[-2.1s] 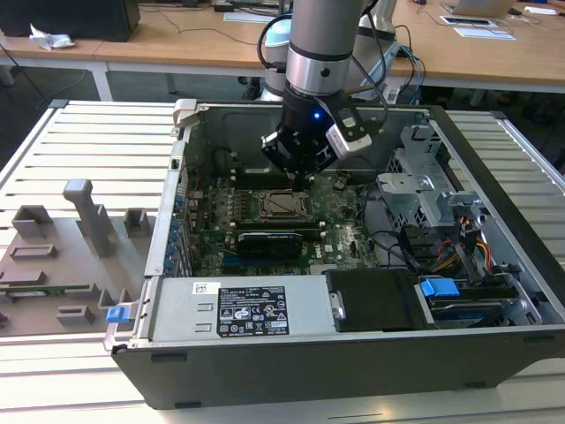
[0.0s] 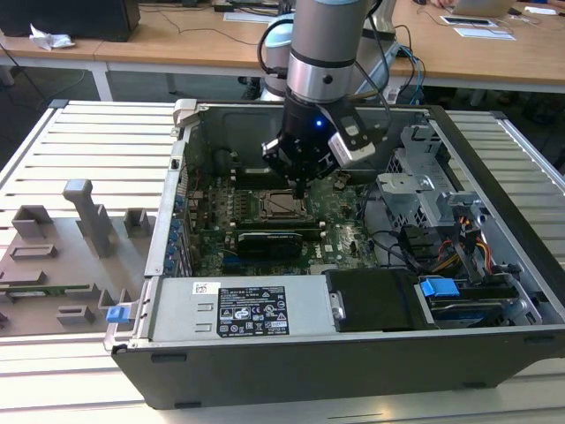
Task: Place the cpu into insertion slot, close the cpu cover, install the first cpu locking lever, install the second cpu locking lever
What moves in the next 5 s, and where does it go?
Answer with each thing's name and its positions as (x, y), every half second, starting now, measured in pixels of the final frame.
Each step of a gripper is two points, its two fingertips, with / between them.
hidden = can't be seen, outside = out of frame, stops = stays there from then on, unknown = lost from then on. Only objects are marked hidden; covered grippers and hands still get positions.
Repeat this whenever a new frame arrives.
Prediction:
gripper: (298, 195)/(298, 195) (299, 201)/(298, 201) (299, 205)/(299, 205) (299, 203)/(299, 203) (298, 202)/(298, 202) (298, 206)/(298, 206) (299, 210)/(298, 211) (299, 215)/(298, 215) (298, 218)/(298, 218) (297, 216)/(297, 216) (294, 216)/(294, 216)

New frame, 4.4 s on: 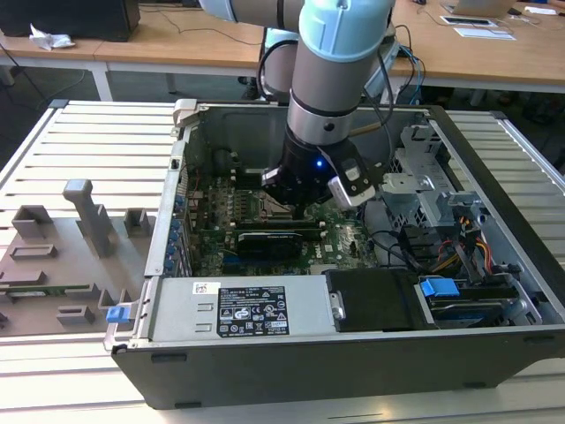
gripper: (298, 217)/(297, 217) (295, 215)/(295, 215) (285, 218)/(285, 218) (277, 221)/(277, 221) (269, 220)/(268, 220) (262, 218)/(262, 218) (259, 214)/(259, 214) (258, 211)/(258, 211) (258, 196)/(258, 197) (259, 186)/(258, 186) (259, 192)/(259, 192)

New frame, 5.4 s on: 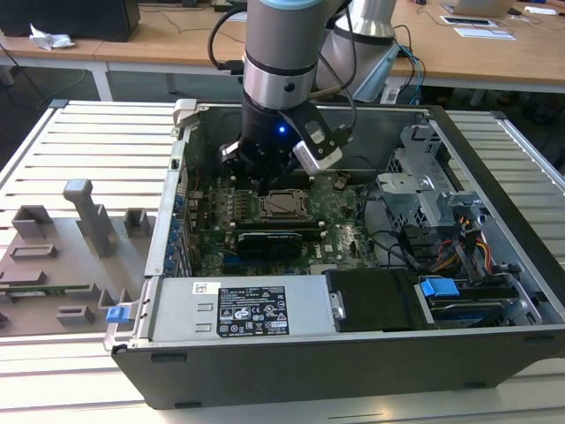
metal CPU locking lever: (280, 207) (280, 207) (280, 207) (280, 208) (279, 210) (279, 214) (278, 217) stops
gripper: (263, 193)/(263, 193) (272, 195)/(271, 195) (273, 196)/(272, 196) (274, 200)/(274, 200) (274, 204)/(274, 204) (266, 209)/(266, 209) (261, 215)/(261, 215) (259, 219)/(259, 219) stops

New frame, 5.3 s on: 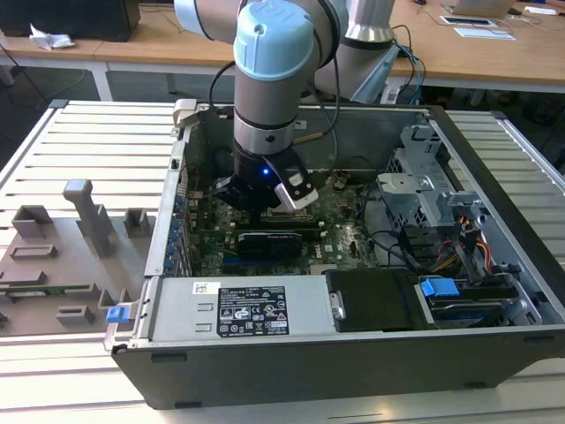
gripper: (255, 221)/(255, 221) (255, 218)/(255, 218) (255, 210)/(255, 210) (257, 205)/(257, 205) (261, 207)/(261, 207) (266, 205)/(265, 205) (278, 202)/(278, 202) (289, 200)/(289, 200) (290, 190)/(290, 190) (291, 180)/(291, 180) (291, 179)/(291, 179)

